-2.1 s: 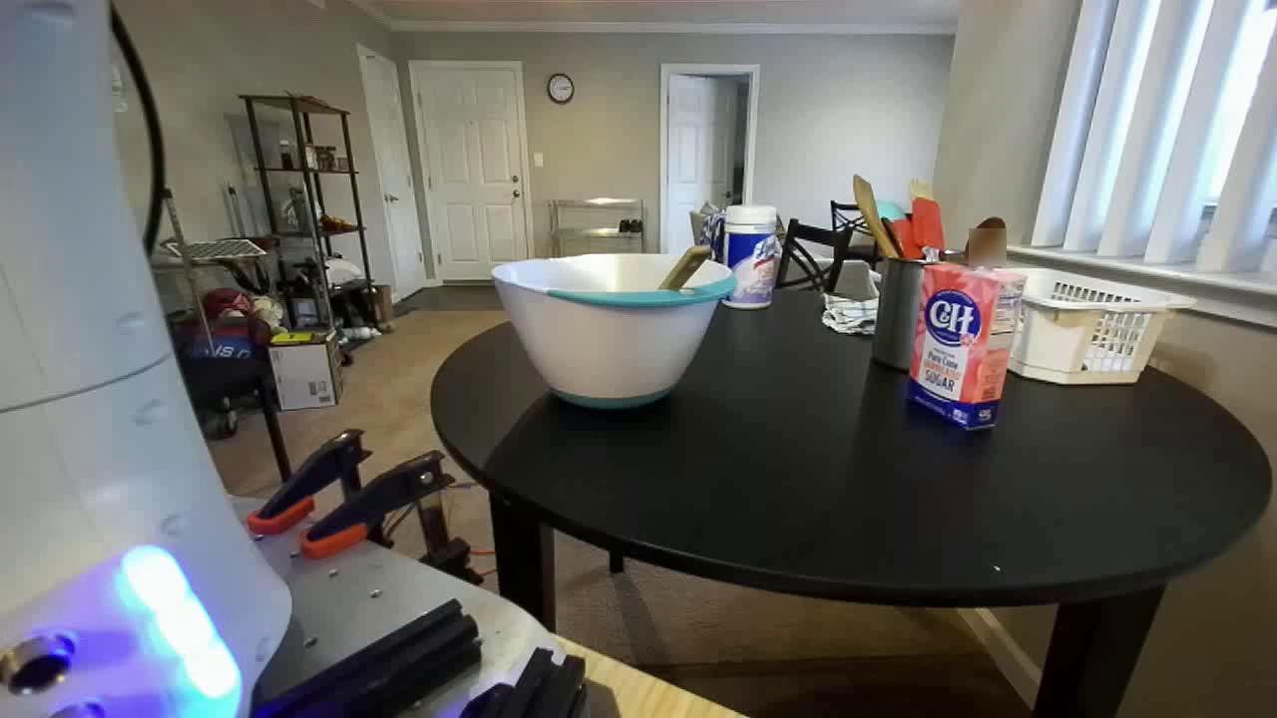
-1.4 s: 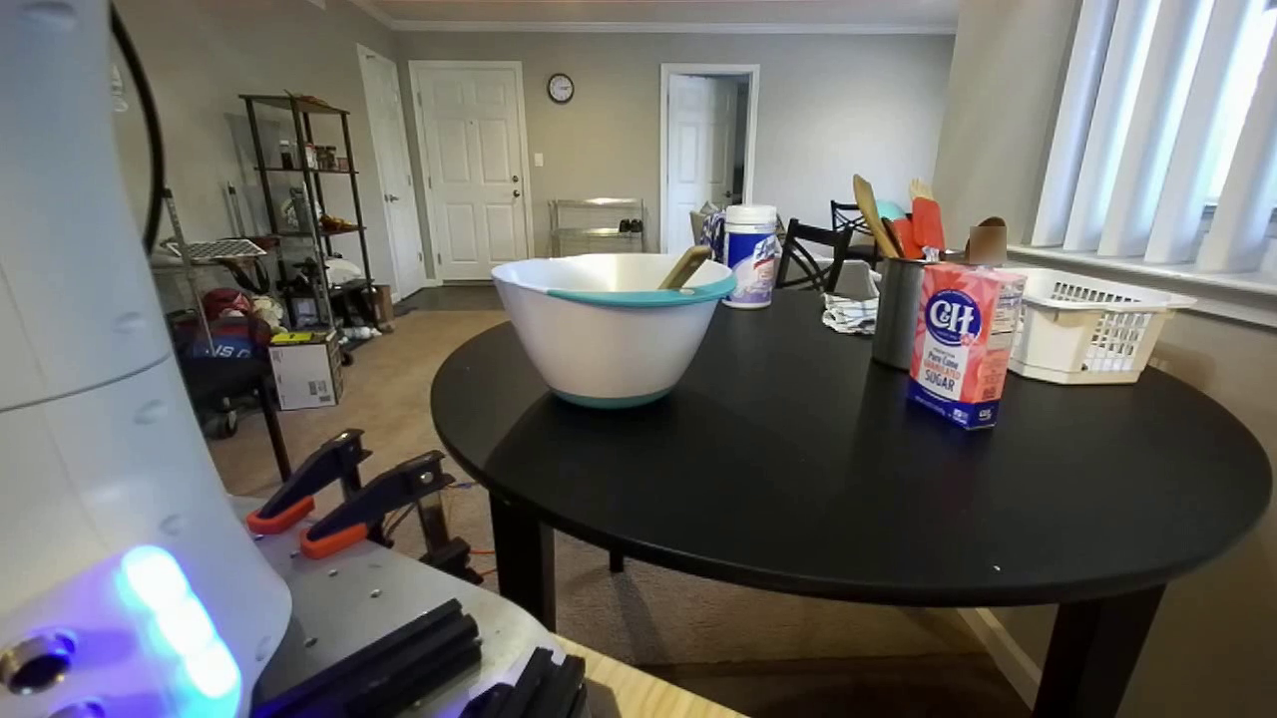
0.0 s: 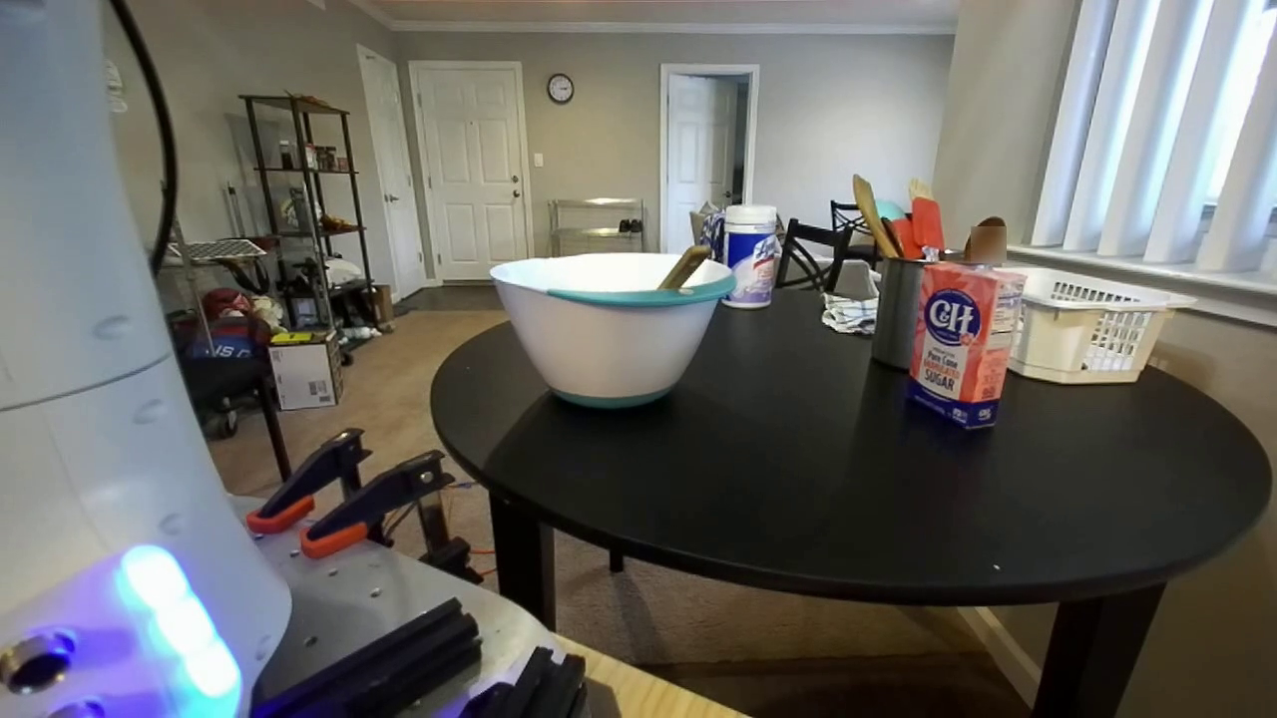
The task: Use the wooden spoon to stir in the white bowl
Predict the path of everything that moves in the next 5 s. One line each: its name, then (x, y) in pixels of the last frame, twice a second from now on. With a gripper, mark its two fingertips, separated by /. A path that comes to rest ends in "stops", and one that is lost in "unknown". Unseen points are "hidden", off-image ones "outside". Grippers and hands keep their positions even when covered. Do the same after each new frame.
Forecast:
gripper: outside (666, 69)/(589, 76) (667, 104)/(596, 113) (672, 106)/(602, 114) (711, 144)/(648, 138) (708, 168)/(659, 147) (704, 245)/(669, 202) (713, 258)/(680, 213) stops

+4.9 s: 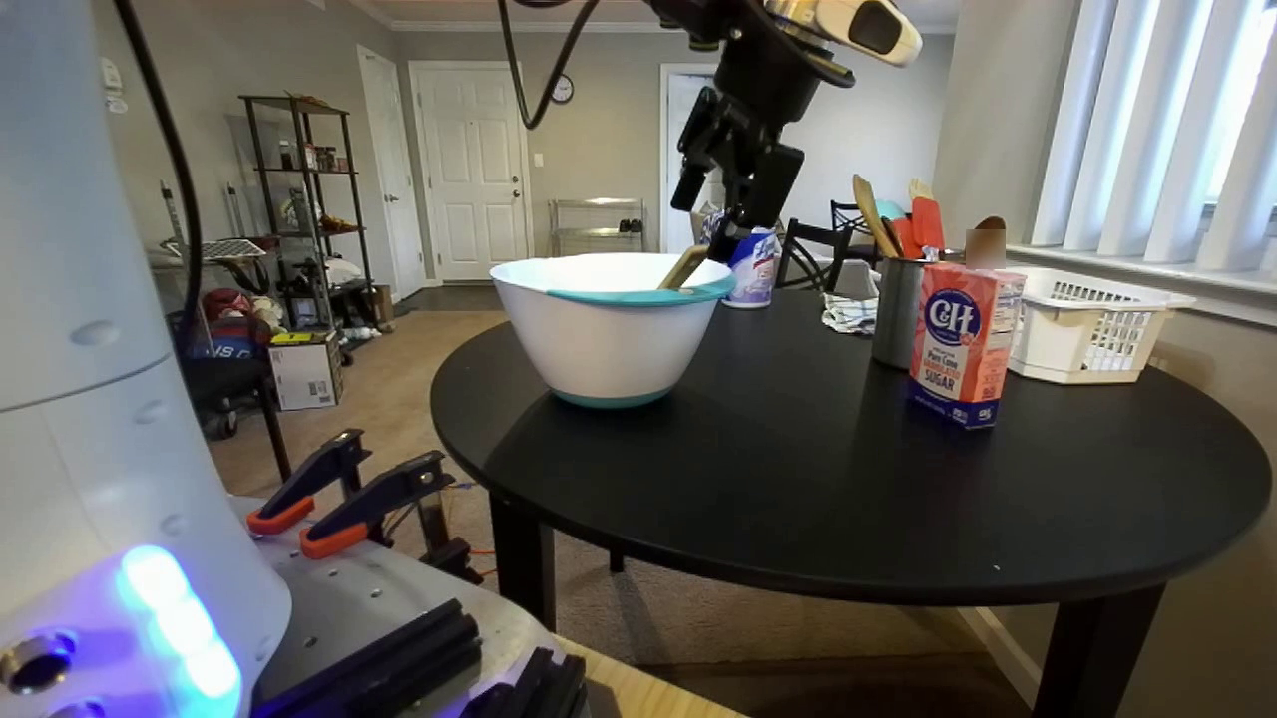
gripper: (714, 258)/(681, 213) (712, 259)/(681, 212) (712, 267)/(686, 213) (747, 306)/(716, 245) (738, 296)/(704, 232) (734, 295)/(699, 229) (721, 293)/(688, 227) (678, 282)/(656, 212) (673, 284)/(651, 211) (679, 282)/(654, 208) (685, 277)/(661, 202)

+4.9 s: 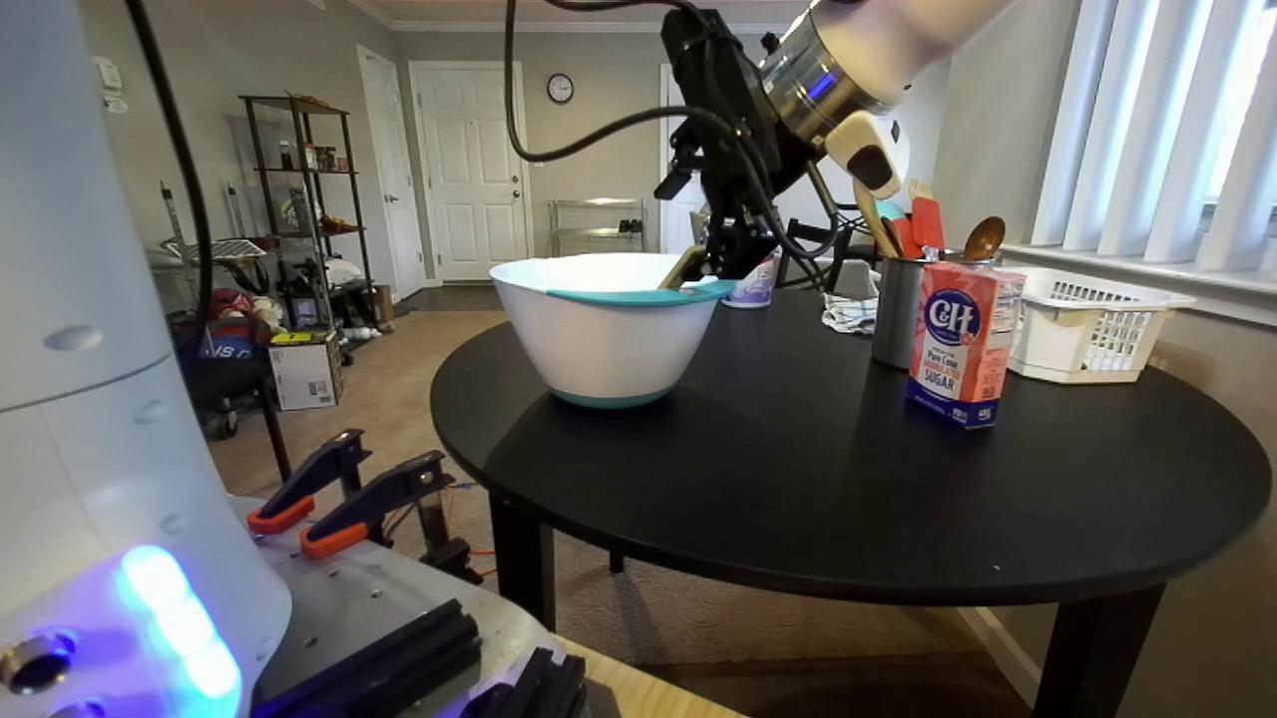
wooden slotted spoon: (638, 313) (638, 313) (636, 311) (635, 309) (638, 309) (633, 294) (587, 218) (595, 217) (613, 227) (605, 218) (588, 232)
gripper: (685, 277)/(661, 202) (685, 275)/(663, 208) (688, 266)/(678, 233) (697, 259)/(694, 250) (693, 264)/(690, 255) (688, 240)/(684, 231) (624, 133)/(617, 126) (575, 107)/(566, 105) (600, 129)/(590, 130) (601, 118)/(592, 119) (606, 150)/(596, 151)

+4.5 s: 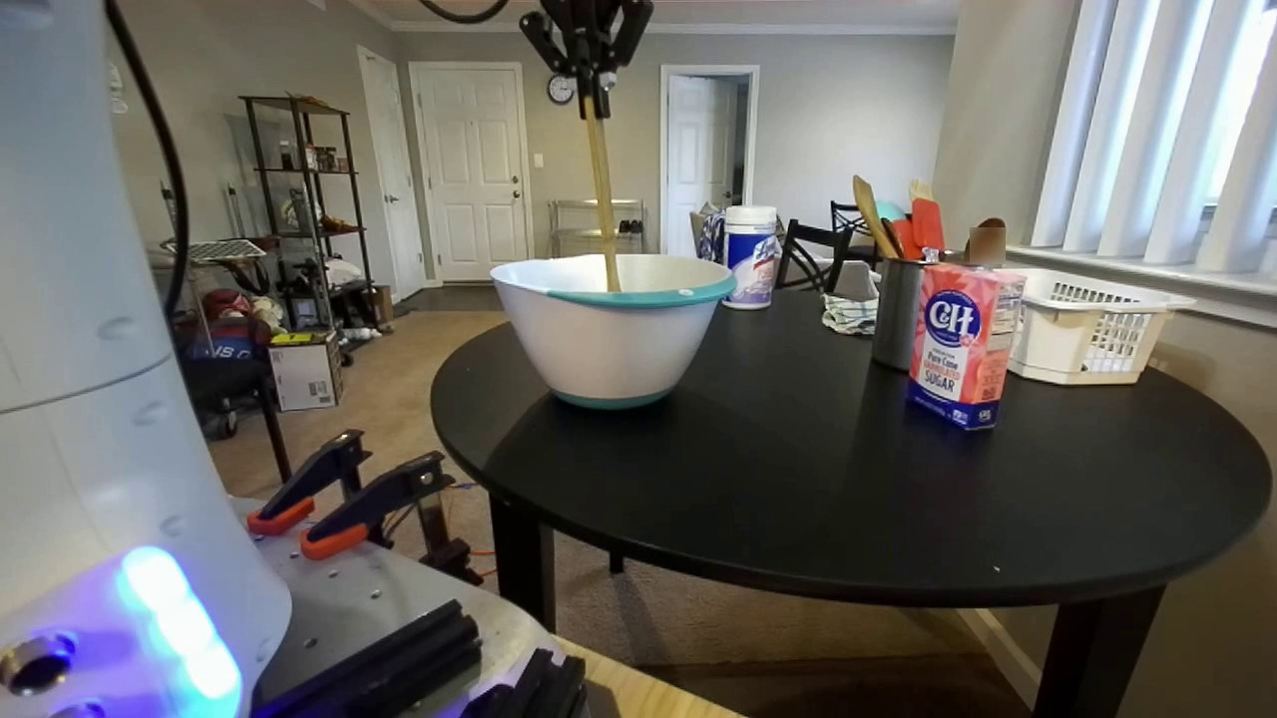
wooden slotted spoon: (605, 217) (587, 233) (570, 249) (561, 255) (566, 257) (583, 257) (606, 256) (625, 256) (629, 257) (633, 259) (609, 257)
white bowl with teal trim: (613, 329) (612, 329) (611, 329) (605, 330) (591, 330) (585, 329) (585, 329) (589, 329) (608, 326) (627, 324) (636, 323)
gripper: (602, 117)/(592, 118) (605, 152)/(596, 153) (576, 156)/(566, 156) (567, 158)/(558, 157) (575, 162)/(567, 160) (590, 161)/(582, 159) (613, 165)/(605, 164) (642, 159)/(635, 159) (671, 154)/(662, 156) (636, 160)/(627, 162) (603, 161)/(594, 161)

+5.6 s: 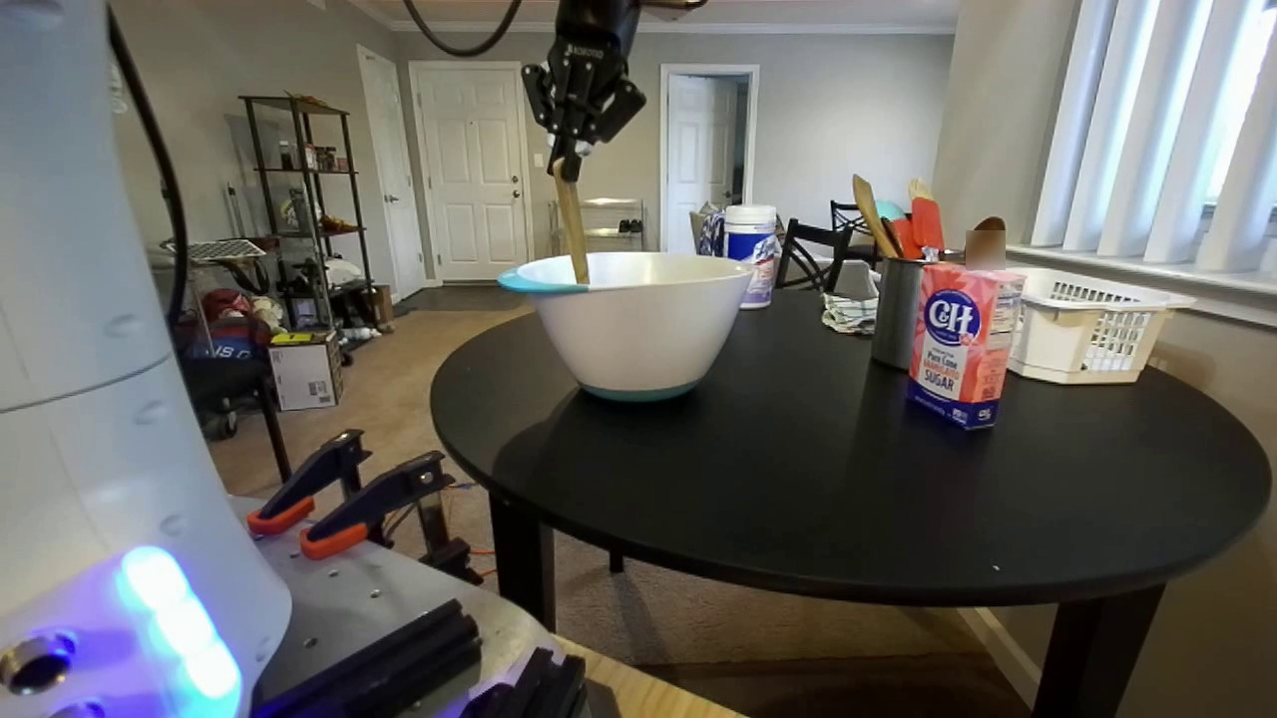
wooden slotted spoon: (581, 267) (592, 269) (612, 266) (632, 265) (652, 264) (668, 264) (630, 268) (620, 246) (620, 214) (626, 143) (629, 150)
gripper: (567, 179)/(558, 177) (579, 182)/(571, 180) (602, 175)/(595, 174) (638, 177)/(630, 176) (653, 175)/(645, 175) (652, 183)/(644, 183) (568, 245)/(560, 243) (527, 250)/(520, 247) (538, 223)/(530, 220) (569, 95)/(560, 94) (581, 65)/(557, 63)

